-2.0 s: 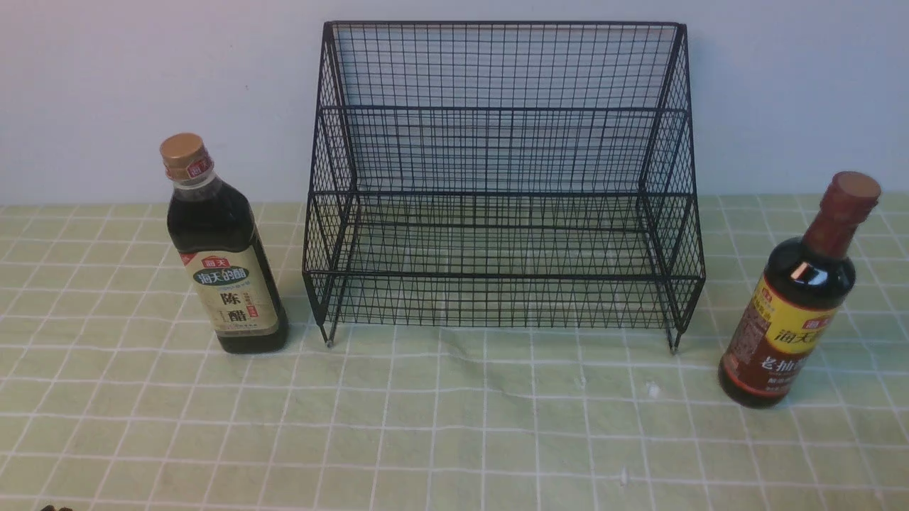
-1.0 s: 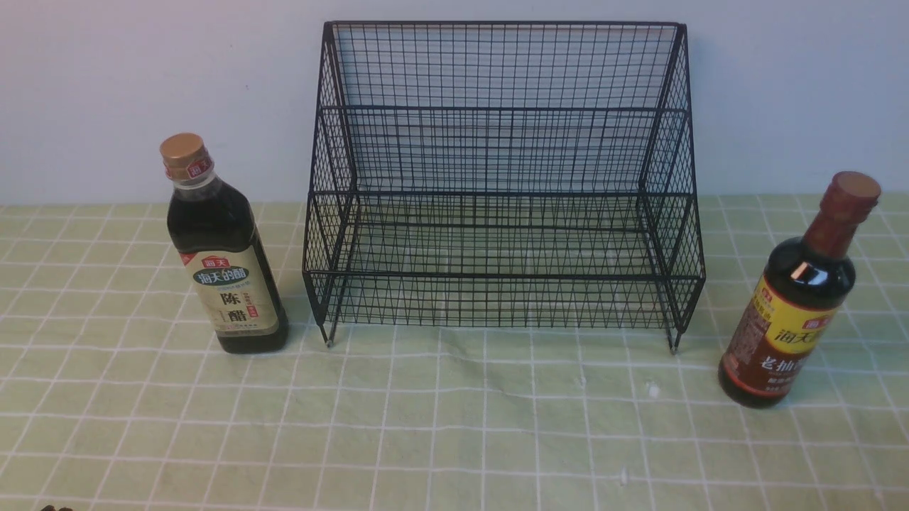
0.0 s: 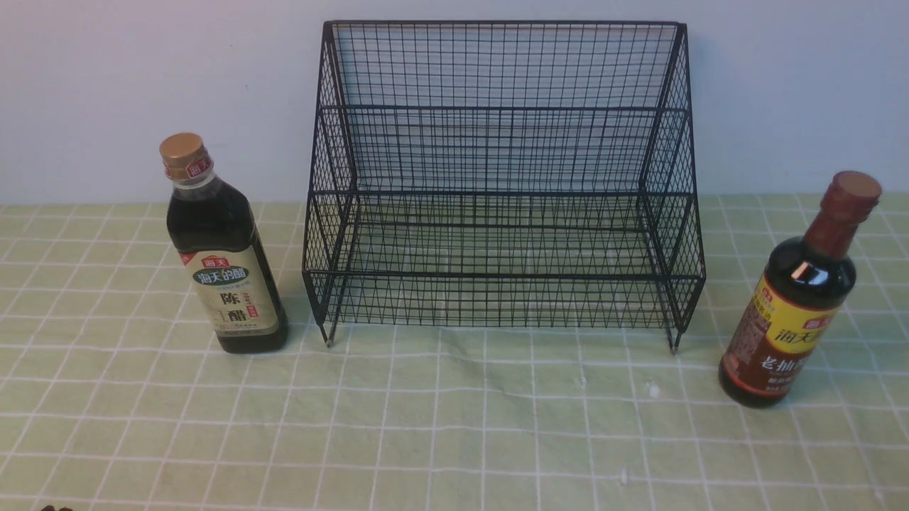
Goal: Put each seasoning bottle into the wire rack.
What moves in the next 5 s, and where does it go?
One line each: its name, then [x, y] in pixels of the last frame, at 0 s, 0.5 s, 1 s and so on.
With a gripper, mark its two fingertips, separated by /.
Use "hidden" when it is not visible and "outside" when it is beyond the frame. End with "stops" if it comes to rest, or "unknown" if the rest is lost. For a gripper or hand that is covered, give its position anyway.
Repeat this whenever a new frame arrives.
soy sauce bottle with yellow and red label: [794, 299] [794, 299] [794, 299] [798, 298] [797, 239] [788, 94] [734, 49] [673, 92] [647, 162] stops
robot's right gripper: outside outside [879, 109]/outside [790, 202]/[868, 184] [798, 212]/[830, 203] outside outside outside [620, 88]/[642, 77] [622, 47]/[659, 36] outside

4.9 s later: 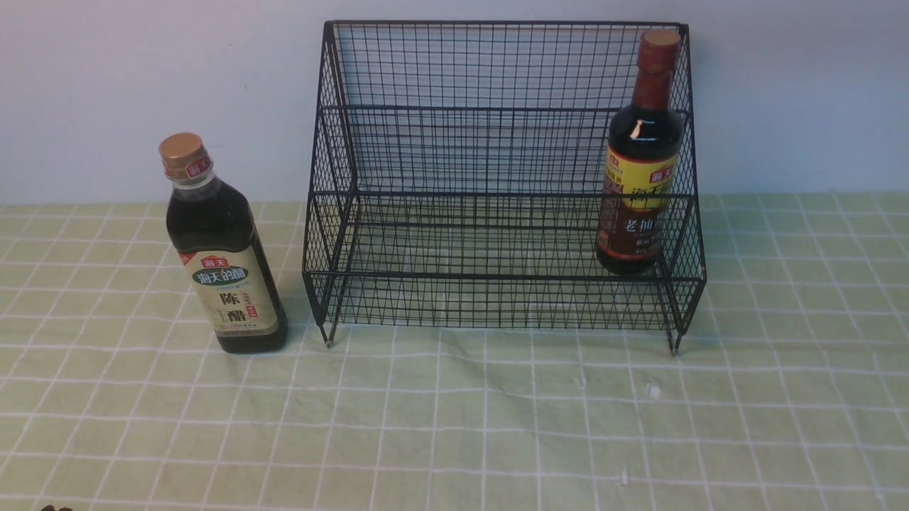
robot's left gripper: outside outside outside outside outside outside outside [4, 452]/[8, 452] outside [22, 144]/[64, 148] [153, 117]/[227, 117]

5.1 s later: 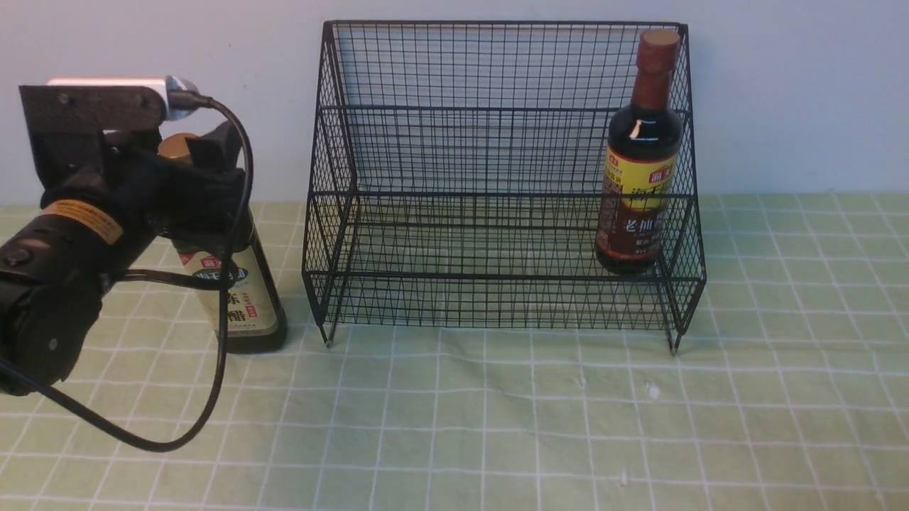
vinegar bottle with beige label: [223, 251] [216, 250] [189, 85] [324, 41] [383, 100] [393, 137] [395, 147] stops
robot's left gripper: [169, 133]/[237, 132] [184, 149]/[221, 148] outside outside outside [382, 28]/[417, 26] [393, 45]/[427, 46] [390, 26]/[435, 29] outside outside [267, 35]/[267, 35]

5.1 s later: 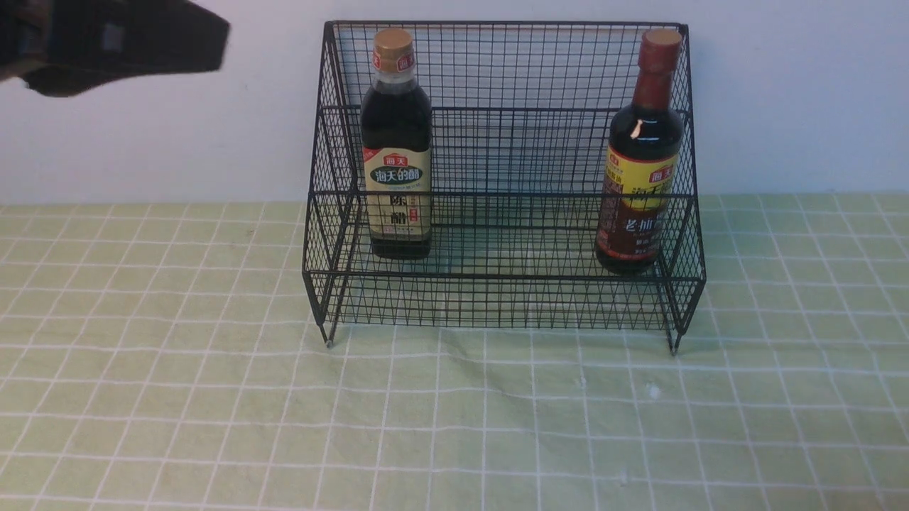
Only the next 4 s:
robot's left gripper: [217, 25]/[217, 25] outside outside outside [31, 487]/[31, 487] outside stops

